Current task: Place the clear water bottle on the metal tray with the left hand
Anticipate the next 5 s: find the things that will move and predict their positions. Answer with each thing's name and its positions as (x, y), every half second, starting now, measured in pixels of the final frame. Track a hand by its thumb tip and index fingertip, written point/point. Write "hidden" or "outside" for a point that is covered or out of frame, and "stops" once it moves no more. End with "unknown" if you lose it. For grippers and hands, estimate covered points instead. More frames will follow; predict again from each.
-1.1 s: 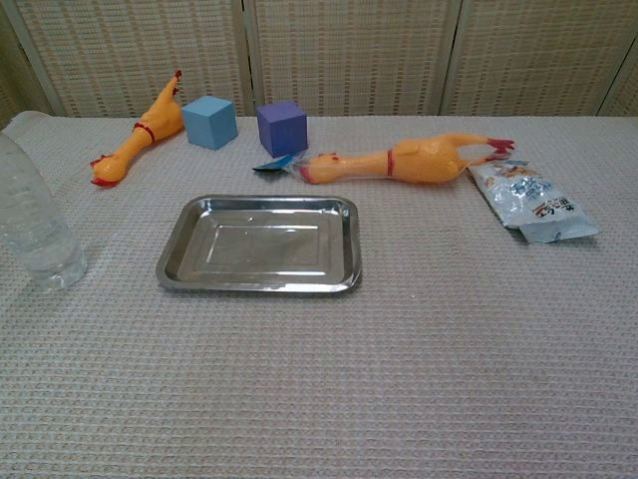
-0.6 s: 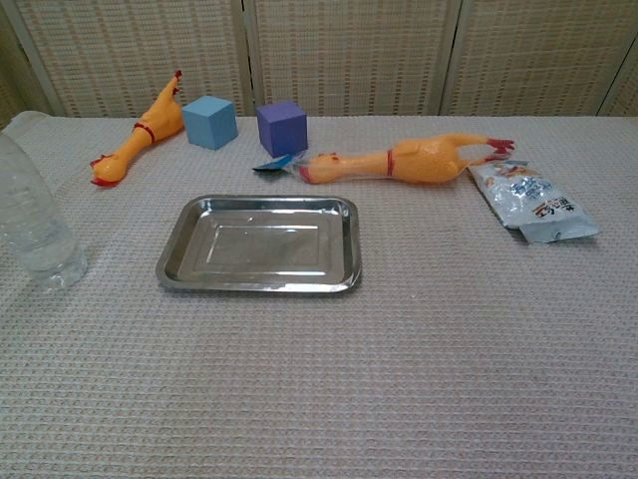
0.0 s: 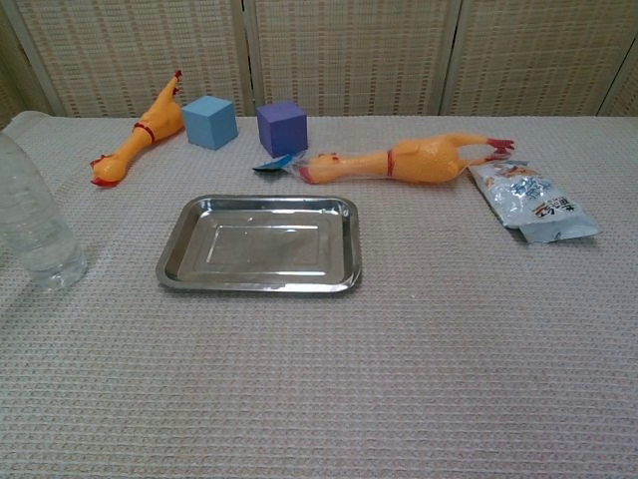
clear water bottle: (26, 208) (26, 208) (32, 202) (22, 191) (3, 167) (11, 155) (16, 166) (5, 157) (19, 149) (24, 136) (92, 138)
left robot hand: outside (22, 226)/(12, 151) (41, 222)/(40, 164) (28, 203)/(37, 164) (4, 181)/(12, 145) outside (25, 175)/(41, 126) outside (23, 153)/(36, 108) (27, 144)/(38, 98) (103, 163)/(117, 117)

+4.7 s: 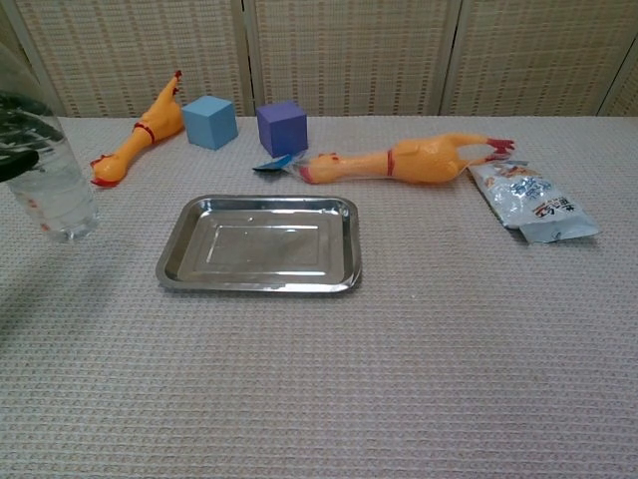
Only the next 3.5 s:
clear water bottle: (30, 144) (134, 135) (195, 163) (230, 180) (228, 180) (223, 179) (210, 180) (211, 179)
left robot hand: (37, 157)/(51, 112) (147, 168)/(161, 120) (204, 188)/(217, 143) (238, 204)/(248, 153) (234, 210)/(240, 146) (228, 212)/(230, 144) (200, 219)/(210, 142) (10, 234)/(31, 139)

